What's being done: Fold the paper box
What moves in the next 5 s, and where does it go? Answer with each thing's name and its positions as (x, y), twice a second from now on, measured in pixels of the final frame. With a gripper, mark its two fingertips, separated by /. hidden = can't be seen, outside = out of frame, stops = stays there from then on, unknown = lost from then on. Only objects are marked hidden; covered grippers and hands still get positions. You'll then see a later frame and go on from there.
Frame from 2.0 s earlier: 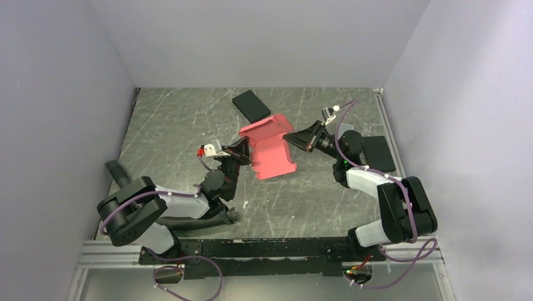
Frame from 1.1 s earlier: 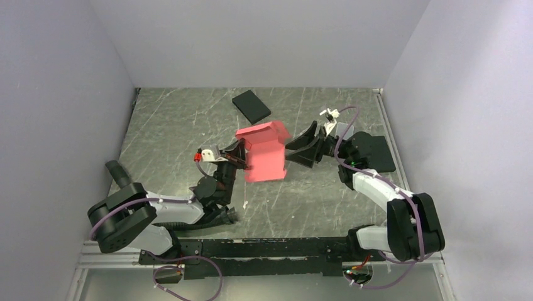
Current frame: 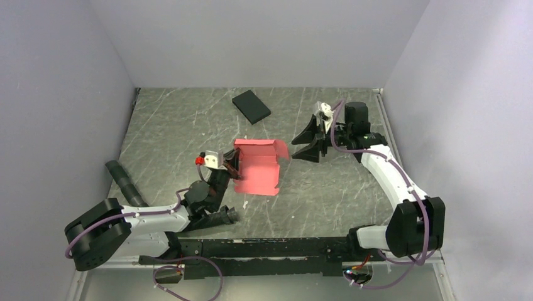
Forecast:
robot's right gripper: (292, 155)/(292, 142) (289, 148)/(290, 142) (284, 159)/(284, 151) (279, 163)/(279, 157) (275, 162)/(276, 153) (273, 159)/(275, 151) (273, 155)/(276, 148) (270, 159)/(275, 150) (270, 163)/(275, 154) (270, 169)/(276, 161) (278, 167)/(283, 157)

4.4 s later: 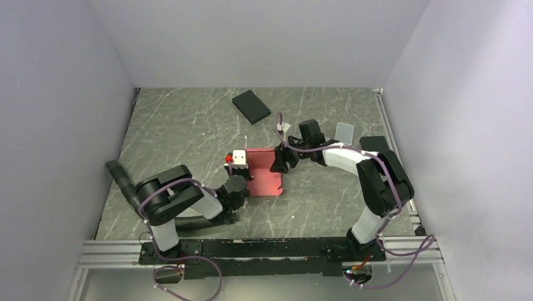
robot's right gripper: (270, 169)/(276, 162) (276, 168)/(282, 158) (286, 158)/(291, 151) (281, 155)/(285, 151) (281, 164)/(284, 158) (278, 164)/(281, 158) (275, 167)/(278, 160) (275, 164)/(278, 160) (275, 161)/(277, 159) (273, 157)/(276, 155) (274, 153)/(274, 153)

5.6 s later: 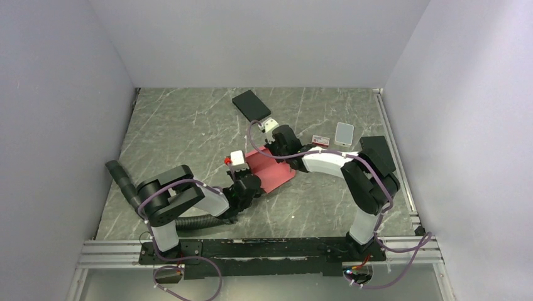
red paper box: (269, 170) (269, 170) (269, 170) (269, 169) (271, 168) (270, 168) (269, 168) (270, 169) (269, 171) (266, 166) (260, 160)
robot's left gripper: (247, 164)/(247, 164) (247, 164)/(247, 164) (247, 164)/(247, 164) (247, 164)/(247, 164) (252, 166)/(252, 166) (251, 166)/(251, 166) (251, 167)/(251, 167) (249, 167)/(249, 167) (248, 168)/(248, 168) (245, 169)/(248, 167) (239, 171)/(247, 168)
robot's right gripper: (275, 151)/(275, 151) (274, 151)/(275, 150) (275, 151)/(276, 150) (276, 150)/(276, 150) (276, 149)/(277, 148) (276, 149)/(276, 149) (274, 148)/(274, 147) (268, 154)/(275, 147) (264, 158)/(278, 143) (277, 150)/(290, 133) (276, 151)/(288, 133)

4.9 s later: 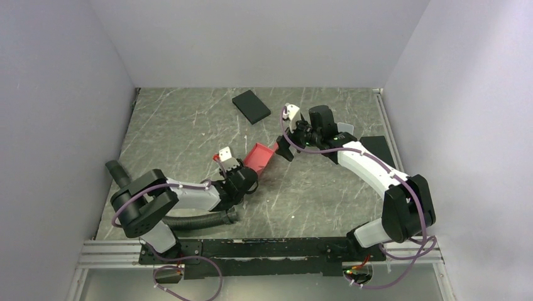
red paper box: (260, 160) (261, 159) (267, 159) (272, 158) (263, 164) (260, 166) (259, 168) (261, 168) (263, 170) stops
robot's left gripper: (240, 171)/(247, 168) (239, 171)/(246, 167) (249, 164)/(249, 164) (253, 160)/(253, 160) (240, 162)/(244, 161) (238, 162)/(248, 162) (237, 166)/(247, 165) (241, 168)/(247, 167) (247, 169)/(249, 169) (242, 162)/(242, 162) (249, 152)/(249, 152)

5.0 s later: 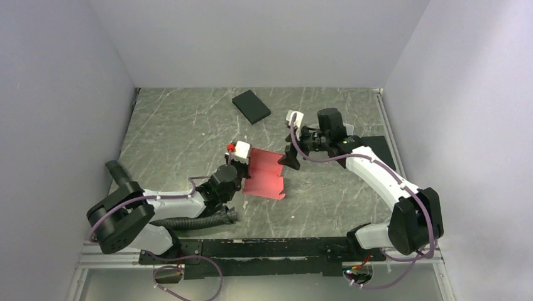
red paper box: (265, 174) (265, 170) (267, 166) (268, 163) (269, 161) stops
robot's right gripper: (278, 161)/(286, 140) (273, 155)/(286, 141) (277, 147)/(278, 146) (275, 147)/(277, 146) (274, 144)/(275, 143) (275, 139)/(276, 138) (273, 145)/(277, 142) (275, 144)/(276, 144) (271, 143)/(274, 140) stops

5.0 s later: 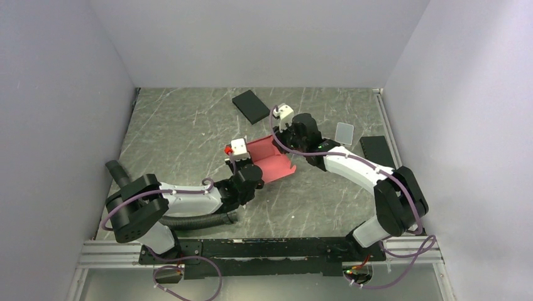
red paper box: (270, 160) (270, 160) (270, 161) (269, 161) (268, 160) (268, 164) (269, 170) (269, 173) (269, 176) stops
robot's left gripper: (243, 151)/(243, 151) (243, 153)/(243, 153) (245, 154)/(245, 154) (243, 154)/(243, 154) (243, 154)/(243, 154) (243, 153)/(243, 153) (254, 152)/(254, 152) (254, 153)/(254, 153) (257, 155)/(257, 155) (254, 157)/(254, 157) (260, 171)/(260, 171)
robot's right gripper: (273, 141)/(277, 138) (273, 144)/(276, 141) (273, 140)/(273, 140) (269, 143)/(273, 140) (266, 145)/(275, 139) (267, 147)/(283, 133) (274, 161)/(281, 139) (272, 163)/(277, 144) (271, 164)/(279, 143) (286, 155)/(295, 137) (285, 156)/(294, 138)

